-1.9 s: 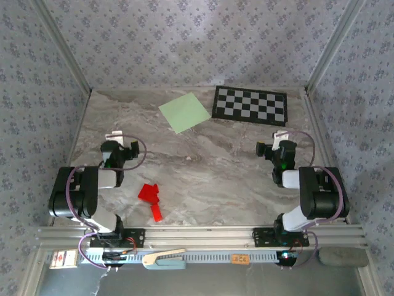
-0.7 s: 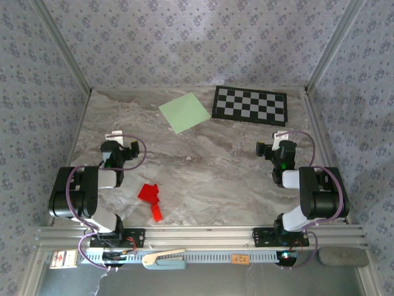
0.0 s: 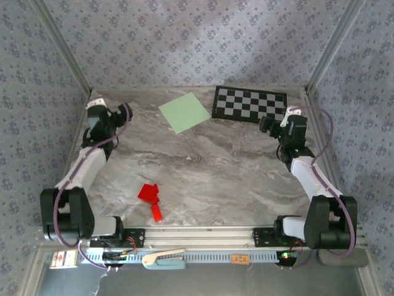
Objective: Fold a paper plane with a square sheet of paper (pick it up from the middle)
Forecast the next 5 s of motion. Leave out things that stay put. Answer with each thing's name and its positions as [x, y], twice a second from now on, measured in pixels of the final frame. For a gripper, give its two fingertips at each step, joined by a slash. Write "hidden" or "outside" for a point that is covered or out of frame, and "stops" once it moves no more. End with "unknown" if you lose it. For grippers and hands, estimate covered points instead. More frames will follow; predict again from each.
light green paper sheet: [185, 113] [185, 113] [185, 113] [184, 122] [183, 131] [182, 140] [184, 141] [191, 151] [200, 163] [203, 168] [198, 165]
robot's left gripper: [105, 116]/[124, 107] [156, 118]/[170, 108] [172, 118]/[185, 109] [173, 128]/[187, 122] [171, 157]/[186, 156] [165, 150]/[182, 146] [159, 151]/[176, 144] [161, 151]/[179, 143] [179, 161]/[197, 153] [188, 168]/[206, 162] [180, 161]/[199, 158]
robot's right gripper: [266, 118]/[288, 123] [251, 126]/[266, 136] [242, 129]/[257, 138] [240, 131]/[256, 141] [231, 135]/[248, 142] [193, 135]/[205, 136] [186, 135]/[199, 136] [208, 157]/[221, 164] [216, 148]/[229, 159] [232, 144]/[246, 156] [235, 146]/[249, 157]

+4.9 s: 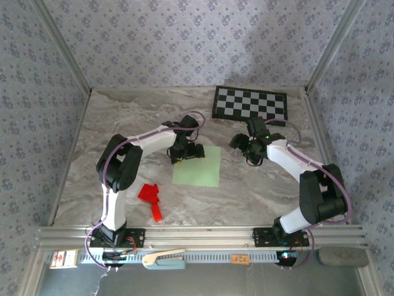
light green paper sheet: [198, 165] [198, 165] [198, 165] [198, 165] [198, 165] [201, 164] [207, 158] [204, 160] [203, 160] [200, 161] [199, 161]
robot's left gripper: [182, 162]/[200, 158] [191, 161]/[211, 161] [188, 163]/[207, 164] [189, 163]/[206, 165] [189, 163]/[205, 165] [194, 163]/[202, 163] [203, 153]/[208, 151] [194, 161]/[198, 159] [193, 160]/[197, 158] [184, 162]/[194, 158] [185, 161]/[198, 157]
robot's right gripper: [234, 146]/[248, 157] [239, 147]/[256, 158] [240, 146]/[258, 157] [240, 145]/[258, 156] [240, 145]/[257, 156] [239, 144]/[256, 155] [230, 141]/[242, 149] [215, 153]/[220, 156] [206, 158]/[208, 159] stops

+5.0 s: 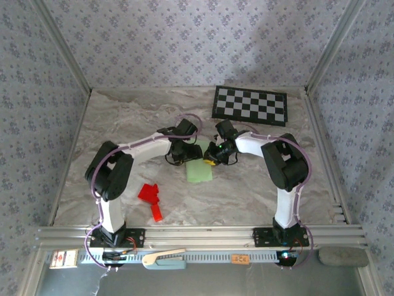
light green paper sheet: [199, 161] [196, 162] [193, 161] [191, 161] [189, 161] stops
robot's left gripper: [185, 161]/[198, 157] [183, 164]/[192, 162] [179, 163]/[190, 161] [177, 164]/[186, 162] [178, 163]/[184, 162] stops

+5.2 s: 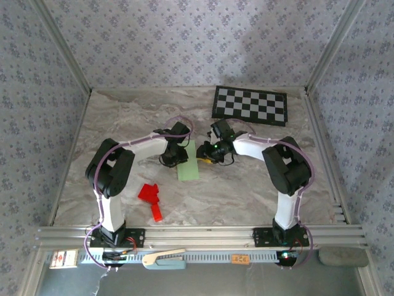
robot's left gripper: [176, 165]/[182, 162] [176, 165]/[182, 163] [176, 165]/[181, 163] [176, 165]/[182, 163] [176, 165]/[182, 163] [176, 165]/[182, 163] [176, 165]/[182, 163] [173, 165]/[181, 162] [177, 157]/[183, 154] [187, 160]/[190, 159] [182, 163]/[184, 162]
robot's right gripper: [198, 158]/[203, 160] [195, 153]/[199, 154] [205, 149]/[209, 151] [195, 151]/[198, 152] [192, 154]/[195, 155] [193, 157]/[195, 158] stops

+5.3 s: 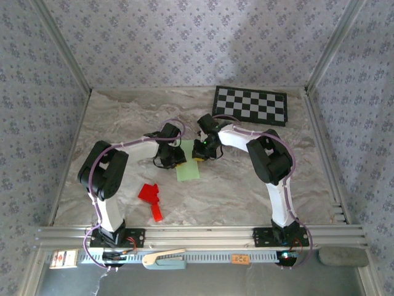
robot's left gripper: [180, 164]/[183, 163] [174, 165]/[177, 164] [179, 158]/[181, 156] [179, 159]/[182, 157] [173, 155]/[175, 153] [179, 153]/[181, 151] [170, 148]/[172, 147] [178, 146]/[180, 144] [170, 142]/[172, 140] [174, 146]/[177, 144] [184, 167]/[186, 166]

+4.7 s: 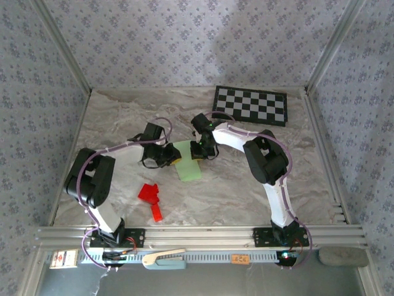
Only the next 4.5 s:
light green paper sheet: [187, 160] [186, 161] [186, 161] [186, 161] [186, 161] [186, 161] [186, 161] [186, 161] [186, 161] [195, 160]
robot's left gripper: [179, 160]/[181, 158] [183, 171]/[184, 169] [177, 170]/[178, 169] [180, 167]/[181, 166] [180, 167]/[181, 166] [183, 173]/[184, 172] [177, 172]/[179, 171] [184, 176]/[186, 175] [177, 183]/[179, 182] [176, 163]/[181, 160]

